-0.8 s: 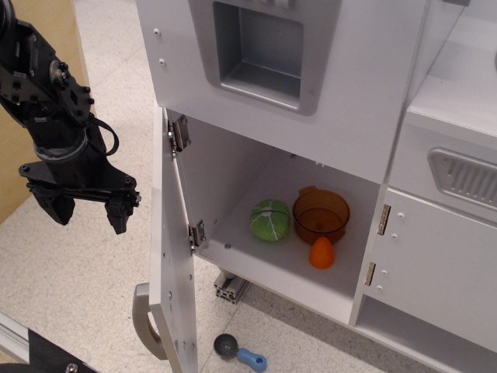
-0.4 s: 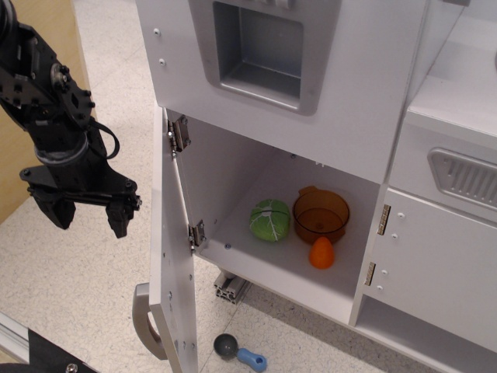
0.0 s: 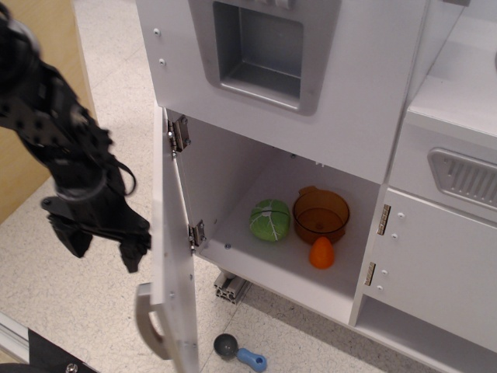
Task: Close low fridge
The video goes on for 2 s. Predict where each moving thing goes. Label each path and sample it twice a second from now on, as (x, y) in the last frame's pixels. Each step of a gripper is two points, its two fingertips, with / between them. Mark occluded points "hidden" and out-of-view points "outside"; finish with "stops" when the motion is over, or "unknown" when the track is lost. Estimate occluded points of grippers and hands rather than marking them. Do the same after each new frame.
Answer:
white lower fridge door: (174, 259) (203, 253) (233, 247) (258, 240) (265, 230)
black robot gripper: (80, 256)/(132, 272) (131, 256)/(183, 269) (181, 255)/(234, 267) (225, 252)/(277, 262) (238, 242)/(289, 249)

